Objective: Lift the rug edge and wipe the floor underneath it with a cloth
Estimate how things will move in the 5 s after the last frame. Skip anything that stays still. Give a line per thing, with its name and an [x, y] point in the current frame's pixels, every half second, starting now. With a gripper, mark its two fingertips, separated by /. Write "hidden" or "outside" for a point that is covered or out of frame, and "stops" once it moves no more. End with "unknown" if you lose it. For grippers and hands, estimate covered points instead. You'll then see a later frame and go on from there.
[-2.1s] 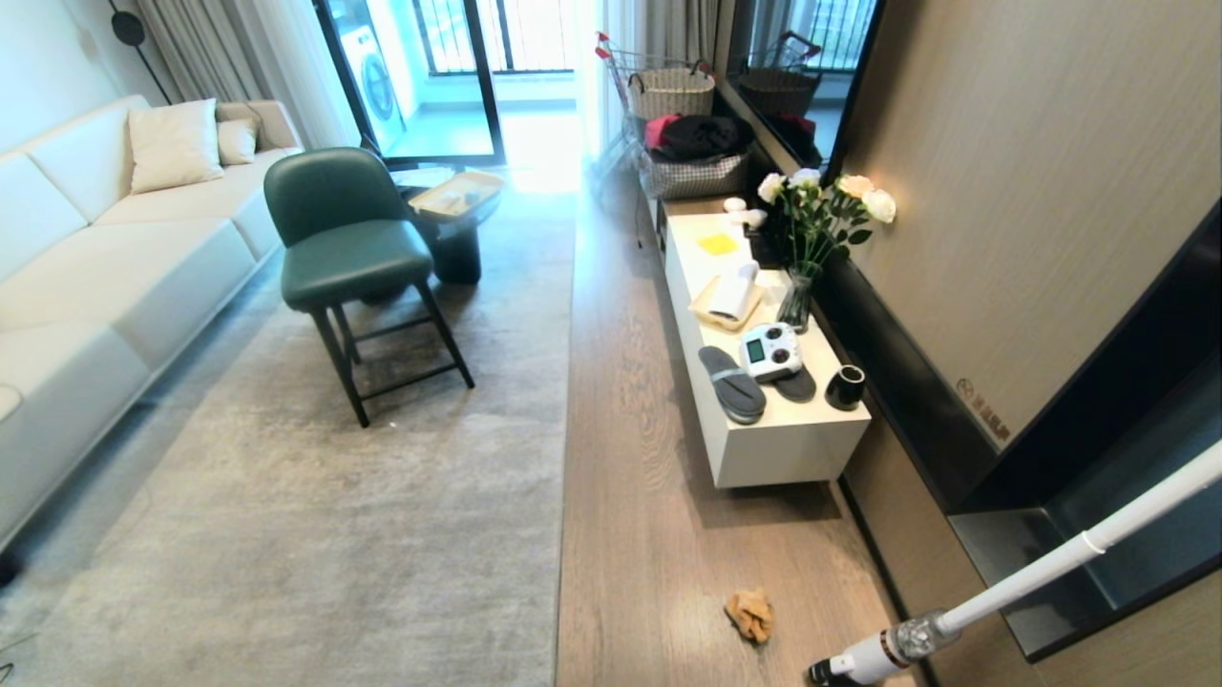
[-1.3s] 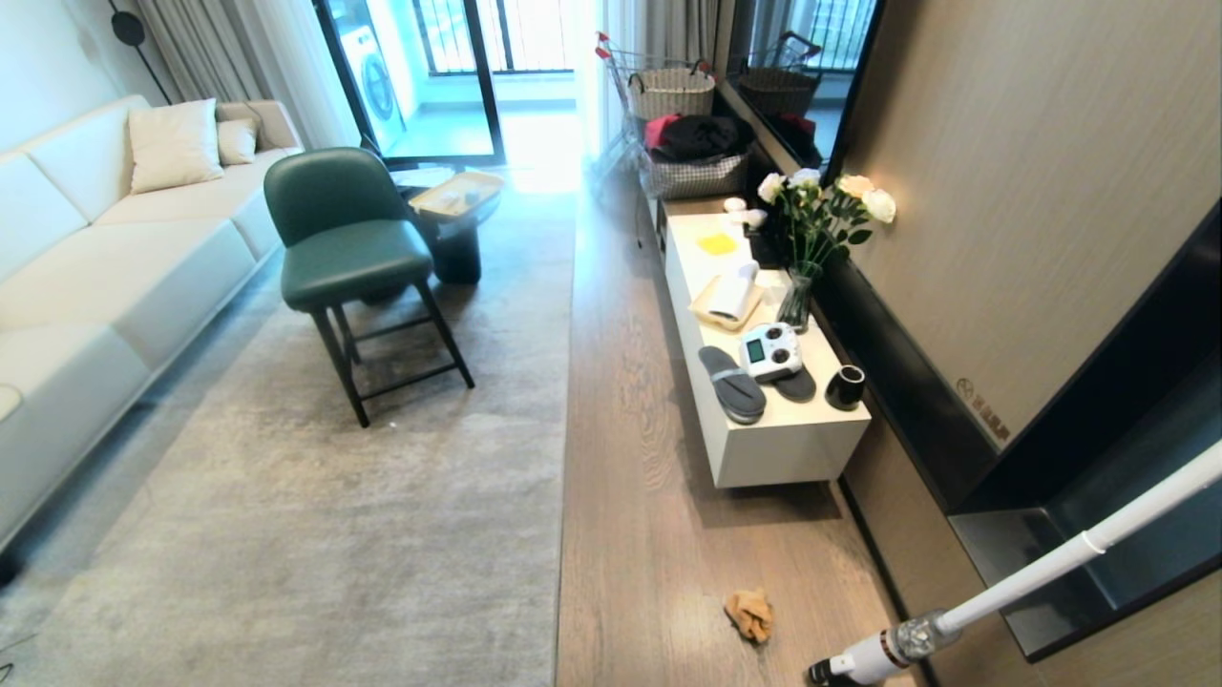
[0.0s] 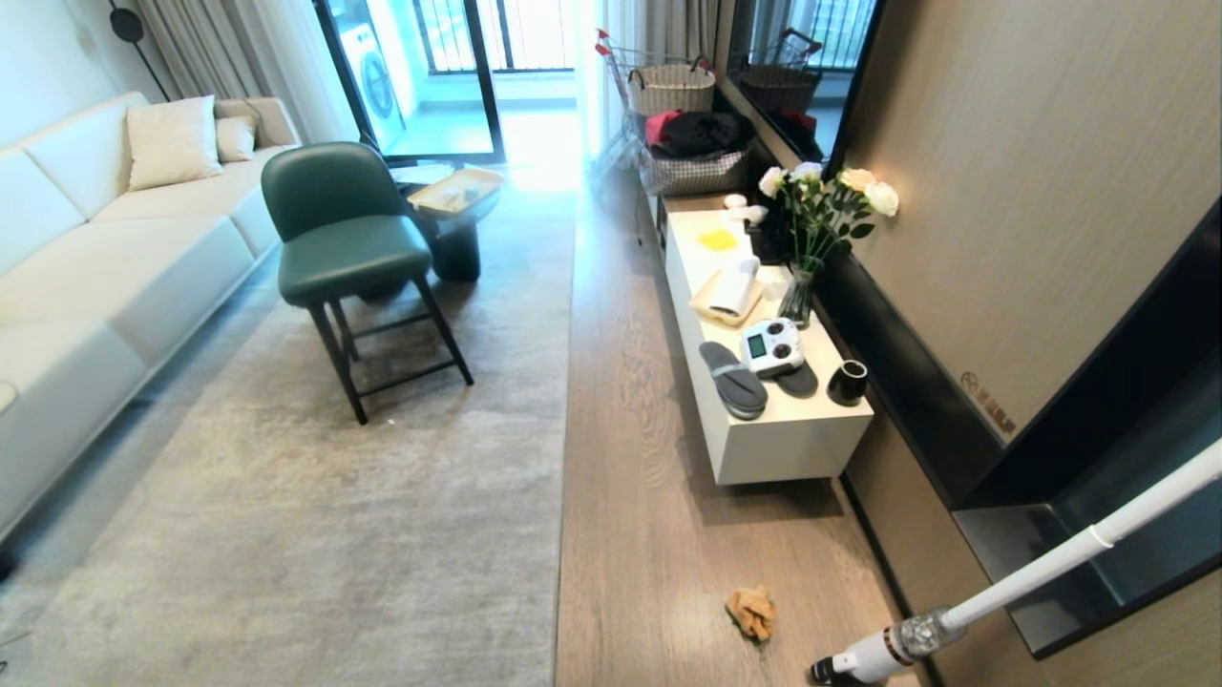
orange cloth: [752, 613] [754, 608] [756, 604] [760, 596] [765, 584] [771, 571] [777, 557] [783, 545] stops

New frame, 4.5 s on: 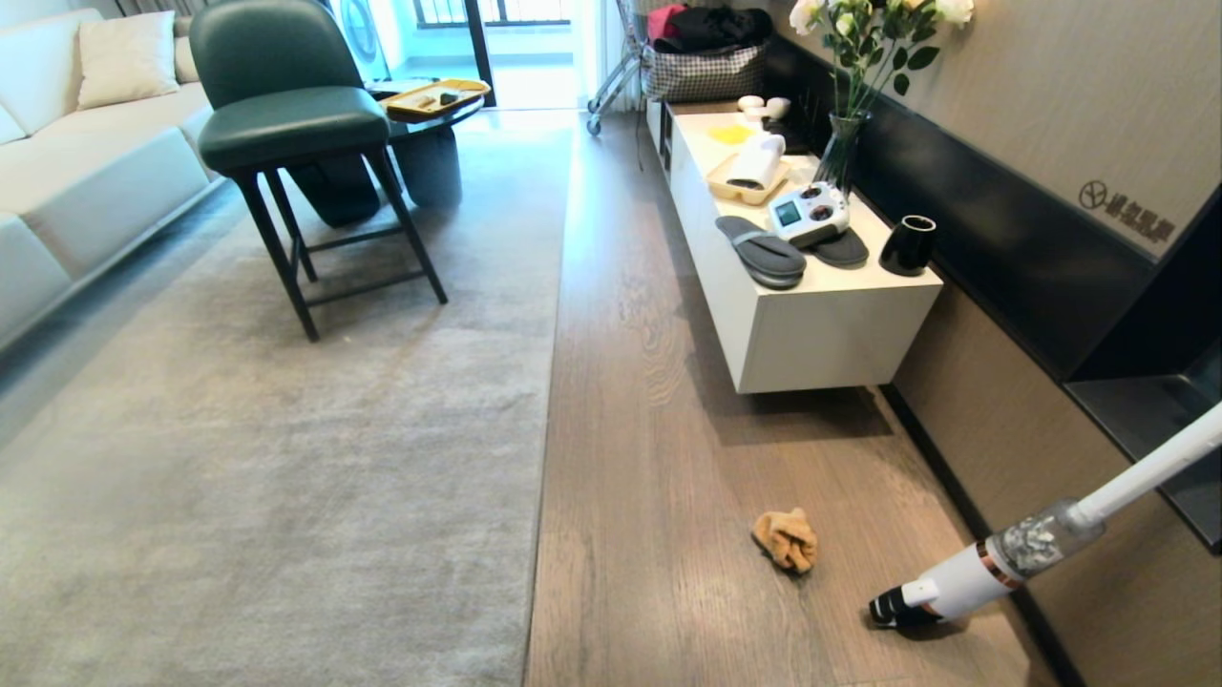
orange cloth: [785, 538] [785, 538] [786, 537] [789, 521] [792, 495] [798, 468] [805, 442] [815, 415] [827, 390] [845, 365] [862, 340]

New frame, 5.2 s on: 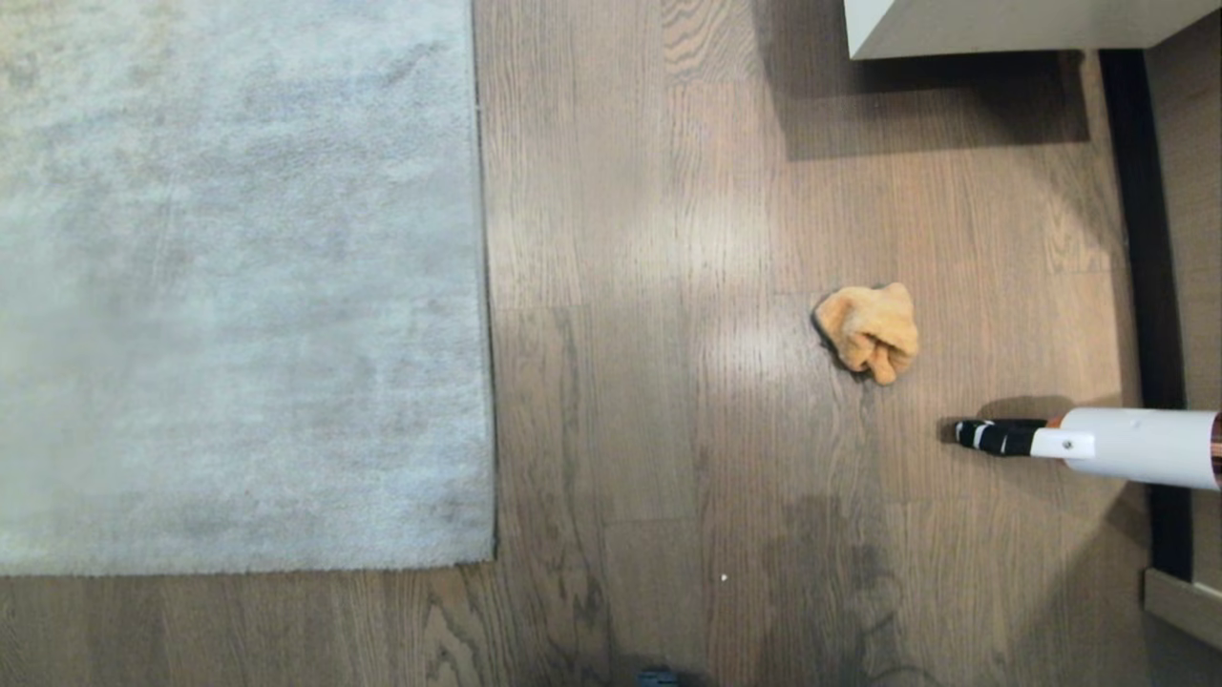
orange cloth: [869, 330] [896, 303] [930, 277] [959, 260] stops
robot's right gripper: outside outside outside outside outside outside outside outside outside [1142, 431]/[1150, 428] [1018, 353]/[1084, 340]

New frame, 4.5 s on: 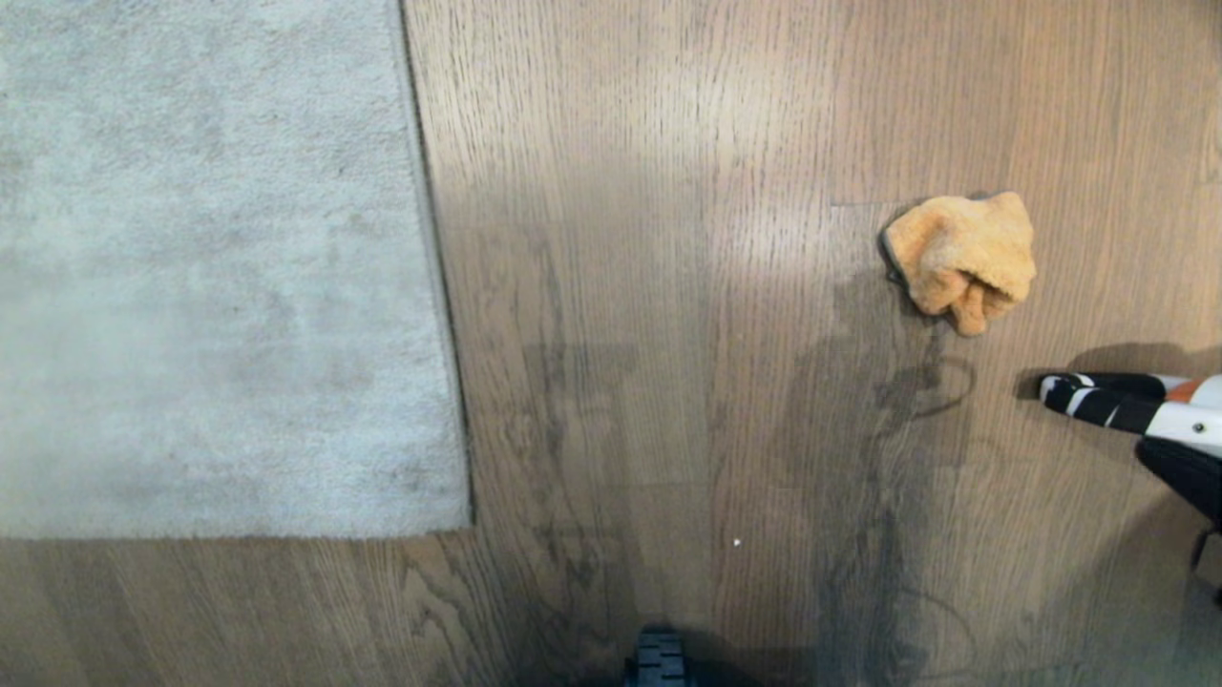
orange cloth: [960, 260] [960, 260] [960, 260] [960, 259] [958, 256] [961, 256] [977, 254] [1036, 258] [1110, 295] [1141, 400] [1157, 526]
robot's right gripper: [1153, 440]/[1159, 439] [1022, 358]/[1086, 344] [979, 275]/[1064, 264] [967, 271]/[1058, 263] [951, 269]/[1039, 265] [958, 267]/[1020, 264] [996, 261]/[1004, 260] [1053, 267]/[1062, 266] [1143, 307]/[1153, 306] outside outside

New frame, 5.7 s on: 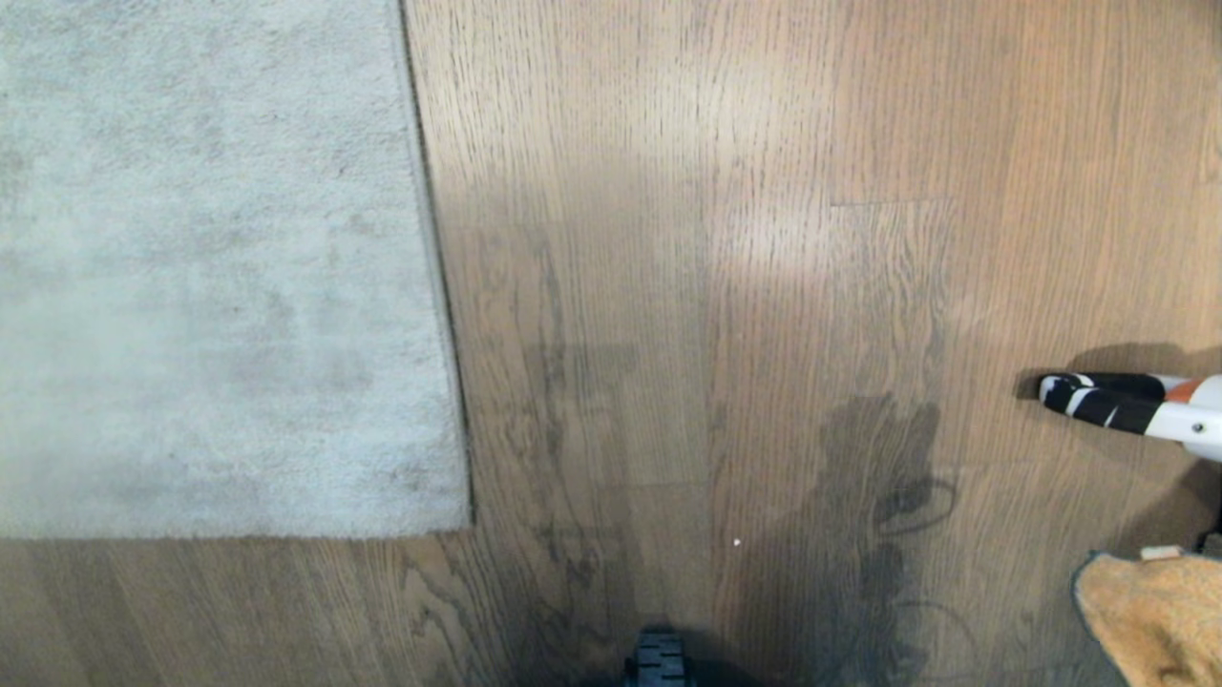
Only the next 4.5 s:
robot's left gripper: outside outside outside outside outside outside outside outside outside [265, 667]/[267, 668]

